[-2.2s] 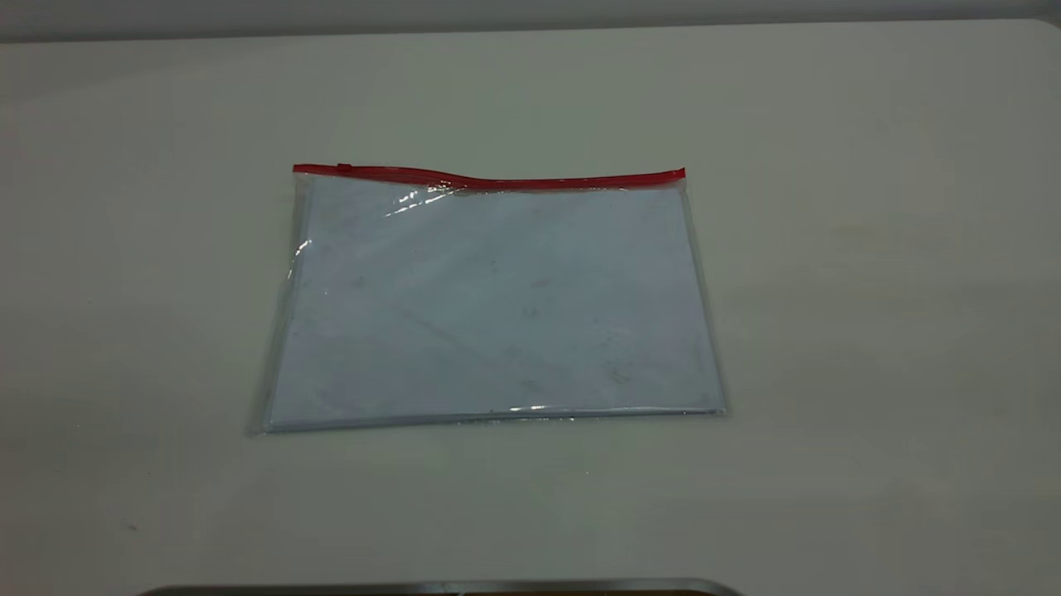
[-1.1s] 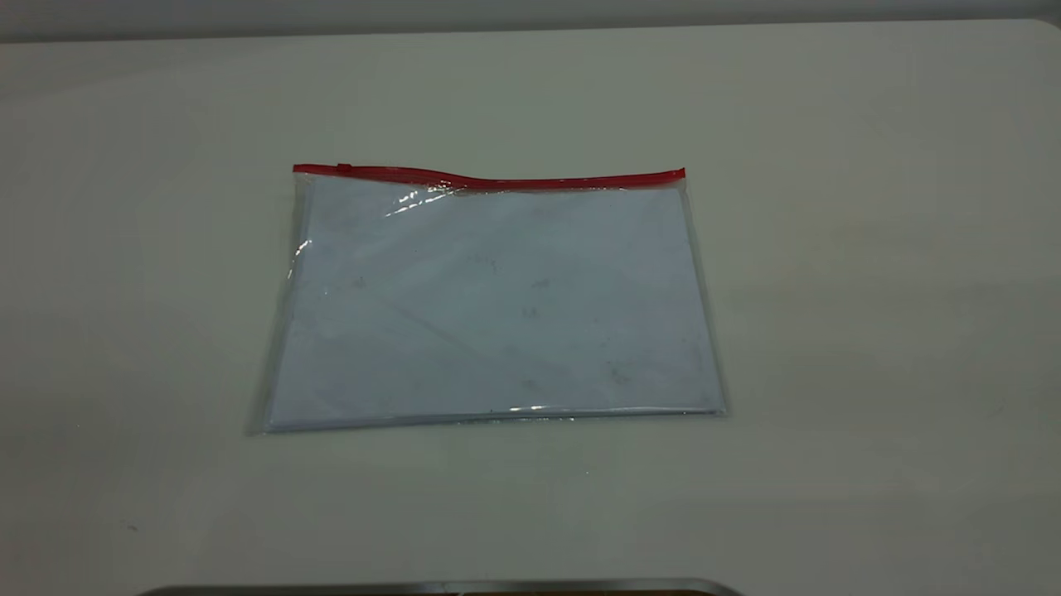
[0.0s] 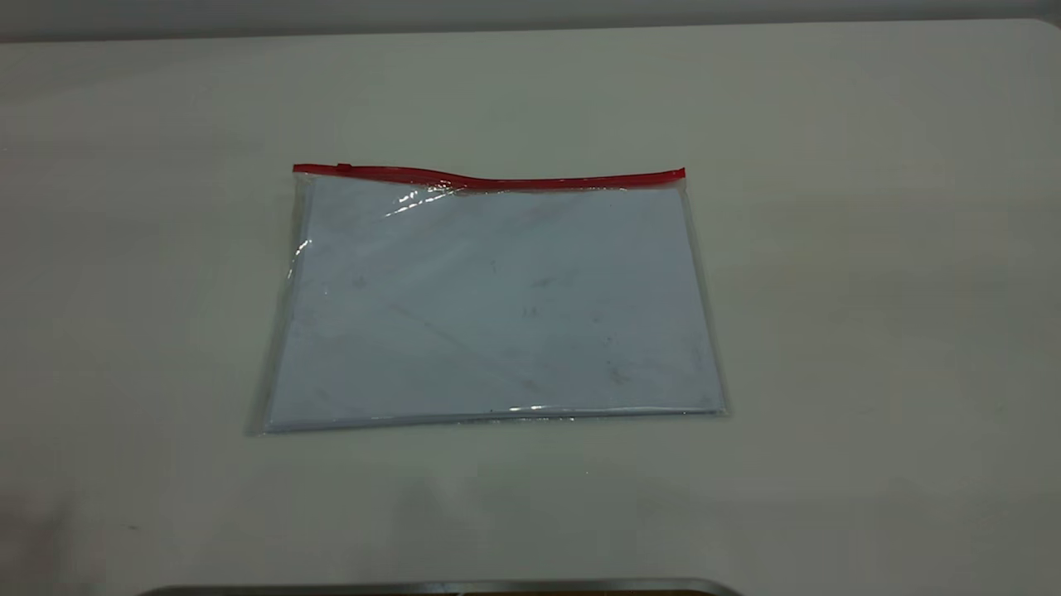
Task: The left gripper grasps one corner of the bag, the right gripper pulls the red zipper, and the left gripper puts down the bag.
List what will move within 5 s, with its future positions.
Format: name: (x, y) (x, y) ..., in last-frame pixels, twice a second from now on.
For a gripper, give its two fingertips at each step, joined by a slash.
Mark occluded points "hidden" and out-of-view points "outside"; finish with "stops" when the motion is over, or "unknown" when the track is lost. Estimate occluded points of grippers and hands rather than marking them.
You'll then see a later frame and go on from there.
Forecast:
clear document bag with red zipper: (494, 298) (494, 298) (494, 298) (494, 298) (494, 298) (494, 298) (494, 297) (491, 288) (490, 283) (507, 295) (557, 312)
robot's left gripper: outside outside (129, 7)/outside (184, 79)/(234, 63) (255, 179)/(295, 163) (287, 210)/(322, 195) (320, 224)/(351, 203) (337, 212)/(342, 209) (354, 169)/(354, 171) (405, 146)/(403, 150) (475, 143)/(473, 147)
robot's right gripper: outside outside outside (964, 76)/(1029, 77) (796, 104)/(856, 96) (690, 147)/(747, 133) (690, 147)/(746, 132) (689, 149)/(745, 134) (647, 121)/(692, 101) (546, 88)/(578, 72) (504, 83)/(535, 73)

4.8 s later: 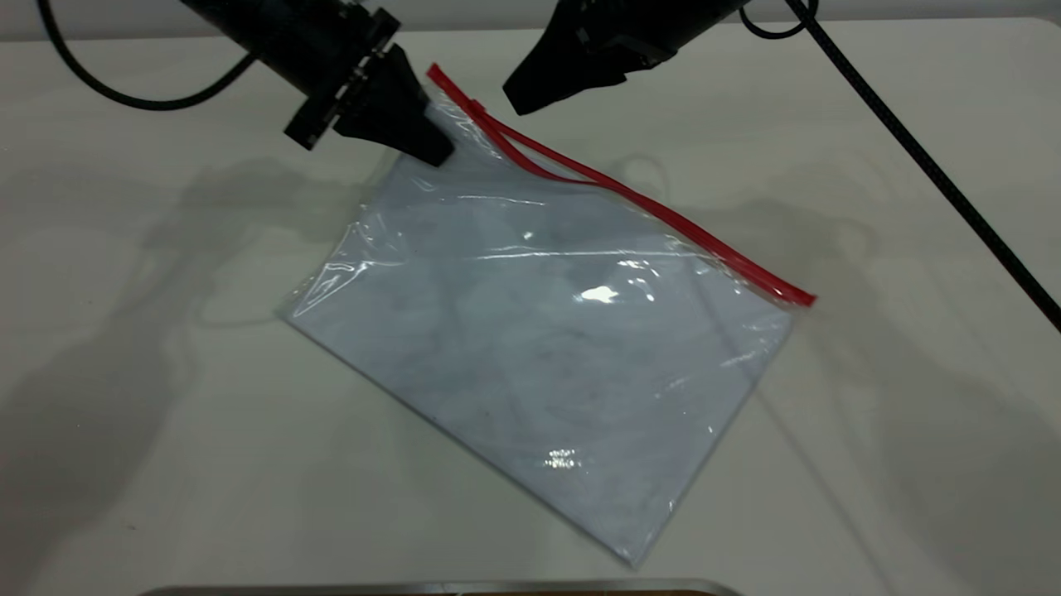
clear document bag with red zipper: (540, 316) (574, 307) (584, 300) (586, 294) (584, 297) (582, 298) (575, 295) (543, 260) (531, 251) (554, 267) (579, 273)
robot's left gripper: (450, 152)/(447, 155) (491, 123)/(489, 127) (498, 113)/(496, 117) (502, 105)/(502, 108) (502, 111)/(502, 114) (505, 109)/(505, 111) (503, 107)/(503, 109) (462, 75)/(463, 77) (455, 85)/(455, 87) (491, 101)/(492, 102) (514, 91)/(514, 92)
robot's right gripper: (516, 95)/(546, 83) (503, 93)/(536, 84) (503, 69)/(518, 65) (512, 66)/(514, 65) (530, 95)/(531, 94) (532, 95)/(534, 94) (533, 96)/(536, 95) (551, 130)/(556, 127) (536, 102)/(555, 94) (510, 63)/(543, 53) (516, 69)/(539, 61)

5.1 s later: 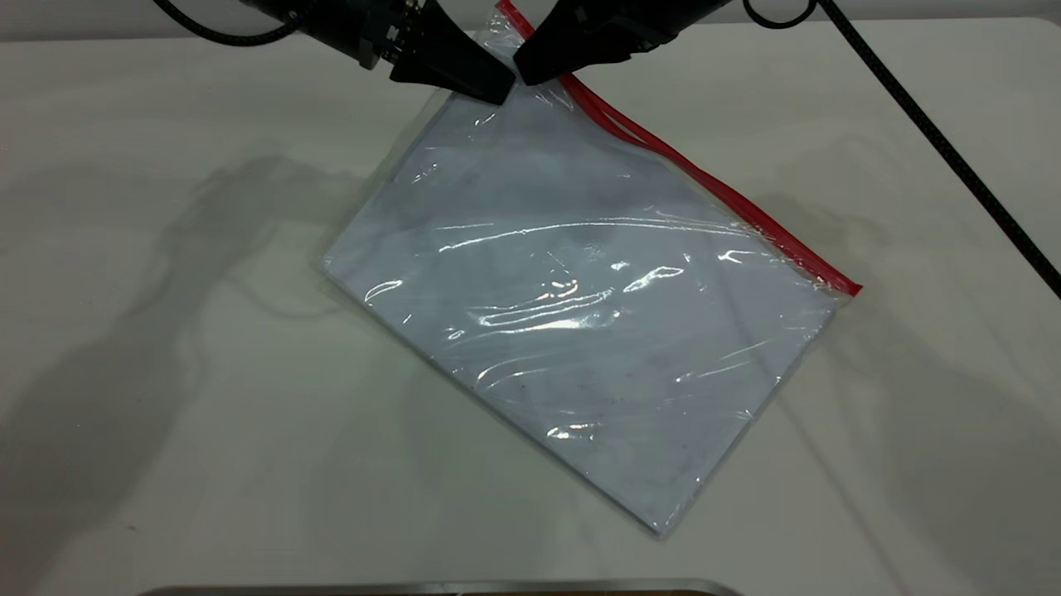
clear document bag with red zipper: (585, 275) (577, 275) (562, 293) (541, 285) (522, 291) (476, 280) (472, 296) (469, 313) (468, 327) (469, 338) (469, 339)
robot's left gripper: (511, 91)/(512, 91) (502, 90)/(502, 90) (497, 105)/(497, 105) (484, 89)/(485, 89) (475, 92)/(476, 92) (420, 76)/(420, 77) (400, 104)/(401, 105) (403, 136)/(403, 137) (388, 146)/(403, 157) (295, 53)/(334, 68) outside
robot's right gripper: (522, 67)/(542, 60) (540, 74)/(542, 73) (556, 119)/(558, 118) (561, 123)/(563, 122) (580, 162)/(582, 161) (658, 259)/(659, 257) (727, 310)/(728, 308) (739, 314)/(742, 311) (724, 314)/(742, 291) (681, 179)/(708, 159) outside

